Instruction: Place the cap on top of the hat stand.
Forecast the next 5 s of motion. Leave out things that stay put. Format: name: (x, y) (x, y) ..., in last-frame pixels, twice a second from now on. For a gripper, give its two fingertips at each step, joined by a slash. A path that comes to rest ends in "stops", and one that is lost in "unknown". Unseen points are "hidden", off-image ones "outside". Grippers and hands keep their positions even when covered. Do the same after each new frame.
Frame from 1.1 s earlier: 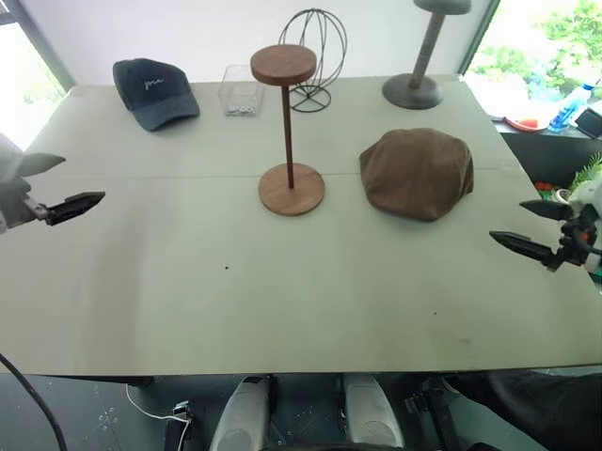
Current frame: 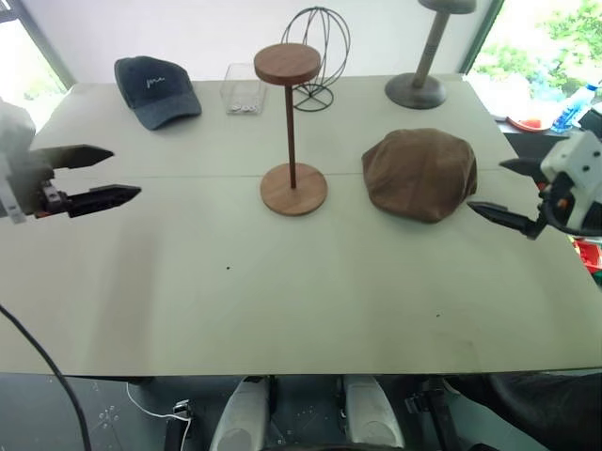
brown flat cap: (420, 174) (420, 174) (420, 174) (420, 174) (430, 174) (353, 5) (270, 39) (270, 93) (275, 100) (285, 104) (289, 104)
left gripper: (115, 153)/(142, 189) (229, 187)/(226, 234) (252, 179)/(247, 221) (245, 165)/(244, 206) (233, 151)/(237, 192) (175, 112)/(192, 148) (129, 91)/(153, 127) (117, 64)/(143, 98) (155, 79)/(177, 121) (208, 98)/(222, 153) (266, 115)/(270, 179)
right gripper: (499, 163)/(466, 202) (420, 168)/(390, 218) (414, 194)/(397, 224) (422, 179)/(412, 205) (425, 183)/(420, 194) (322, 1)/(323, 11) (291, 26)/(293, 37) (284, 114)/(287, 122) (326, 112)/(321, 143) (390, 110)/(379, 163) (430, 108)/(434, 151)

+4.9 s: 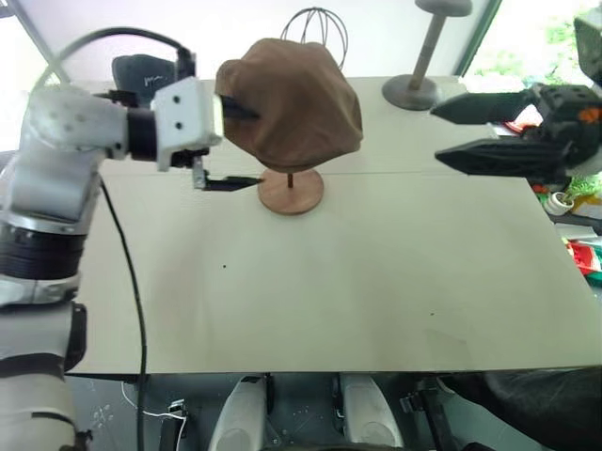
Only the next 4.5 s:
brown flat cap: (289, 104) (289, 104) (295, 101) (296, 101) (306, 81) (275, 75) (276, 97) (288, 106) (284, 109) (280, 112)
left gripper: (261, 116)/(265, 179) (289, 114)/(289, 177) (300, 120)/(301, 170) (305, 137)/(300, 150) (280, 63)/(271, 76) (232, 69)/(228, 92) (223, 102)/(236, 151) (190, 109)/(214, 171) (144, 123)/(171, 168) (106, 134)/(137, 166)
right gripper: (429, 111)/(434, 155) (435, 96)/(434, 133) (428, 98)/(423, 133) (424, 106)/(419, 146) (426, 104)/(420, 149) (432, 101)/(425, 145) (436, 88)/(431, 130) (431, 81)/(426, 121) (424, 82)/(418, 121) (418, 84)/(412, 121)

